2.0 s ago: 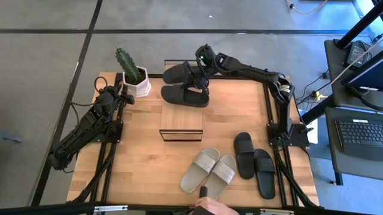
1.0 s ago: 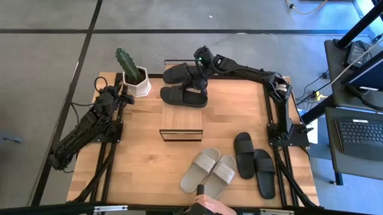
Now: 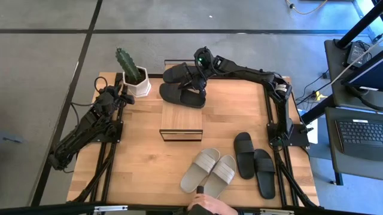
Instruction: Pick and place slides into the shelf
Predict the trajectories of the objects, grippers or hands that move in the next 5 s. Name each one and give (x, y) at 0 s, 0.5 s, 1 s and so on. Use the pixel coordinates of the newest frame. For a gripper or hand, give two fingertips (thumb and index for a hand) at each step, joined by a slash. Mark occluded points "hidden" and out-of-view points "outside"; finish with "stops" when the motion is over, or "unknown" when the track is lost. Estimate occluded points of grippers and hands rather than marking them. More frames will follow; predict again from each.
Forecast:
human hand: (191, 204)/(200, 195) (191, 205)/(200, 195) (191, 205)/(200, 196) (195, 203)/(204, 197) (198, 204)/(207, 199) (201, 207)/(210, 201) (204, 210)/(213, 204) (206, 212)/(215, 205) (208, 213)/(218, 207) outside outside
robot's right gripper: (179, 89)/(178, 88) (179, 89)/(178, 88) (180, 90)/(178, 87) (180, 91)/(178, 87) (179, 89)/(177, 86) (181, 91)/(179, 87) (184, 92)/(182, 88) (185, 93)/(182, 89) (186, 92)/(183, 89) (190, 103)/(187, 99) (190, 119)/(186, 116)

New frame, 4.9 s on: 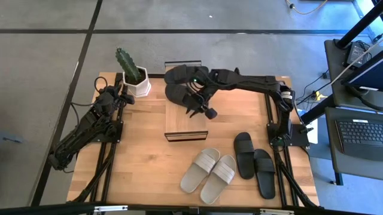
black slide with plain strap: (187, 98) (187, 98) (186, 94) (185, 91) stops
robot's right gripper: (190, 118)/(187, 114) (188, 119)/(186, 116) (188, 110)/(186, 107) (189, 106)/(187, 102) (188, 105)/(186, 101) (188, 107)/(186, 103) (199, 106)/(197, 102) (204, 107)/(204, 103) (209, 117)/(209, 113) (218, 119)/(220, 115) (233, 135)/(235, 131)

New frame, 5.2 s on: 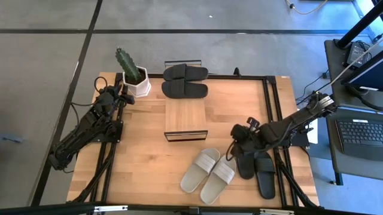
robot's right gripper: (235, 138)/(237, 134) (234, 147)/(236, 143) (242, 151)/(242, 147) (251, 163)/(252, 158) (260, 172)/(262, 168) (262, 175)/(263, 172) (260, 179)/(261, 176) (266, 186)/(268, 178) (265, 175)/(268, 167) (263, 170)/(266, 162) (262, 172)/(264, 164)

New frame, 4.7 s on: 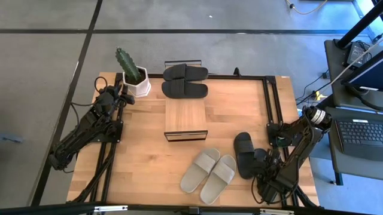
black slide with ribbed strap: (264, 172) (264, 172) (263, 174) (263, 174) (263, 173) (263, 173) (263, 173) (263, 174) (260, 174) (245, 161) (233, 146)
black slide with ribbed strap: (245, 155) (245, 155) (245, 155) (245, 155) (245, 155) (245, 155) (245, 155) (245, 155) (241, 152) (228, 140) (224, 137)
robot's right gripper: (262, 170)/(265, 162) (263, 171)/(265, 163) (261, 176)/(263, 168) (263, 172)/(265, 163) (263, 171)/(265, 163) (263, 170)/(264, 165) (264, 168)/(264, 167) (265, 166)/(265, 165) (260, 164)/(260, 163) (238, 147)/(238, 147) (228, 140)/(228, 140)

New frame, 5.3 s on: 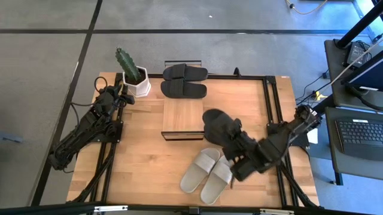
black slide with ribbed strap: (224, 131) (217, 112) (203, 103) (187, 98) (183, 104) stops
robot's right gripper: (224, 126)/(224, 126) (216, 107)/(216, 106) (198, 93)/(198, 93) (182, 93)/(182, 92) (177, 101)/(177, 101) (177, 104)/(177, 104) (177, 103)/(177, 103) (179, 102)/(178, 101) stops

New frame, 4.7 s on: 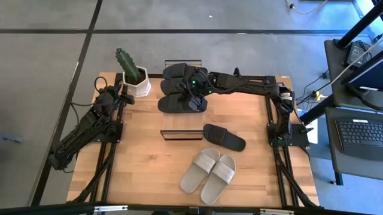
robot's right gripper: (180, 100)/(178, 99) (181, 101)/(179, 99) (180, 100)/(178, 99) (180, 103)/(178, 101) (180, 102)/(178, 101) (179, 102)/(177, 100) (178, 103)/(176, 101) (179, 103)/(177, 101) (181, 104)/(176, 99) (183, 104)/(177, 98) (183, 110)/(181, 102)

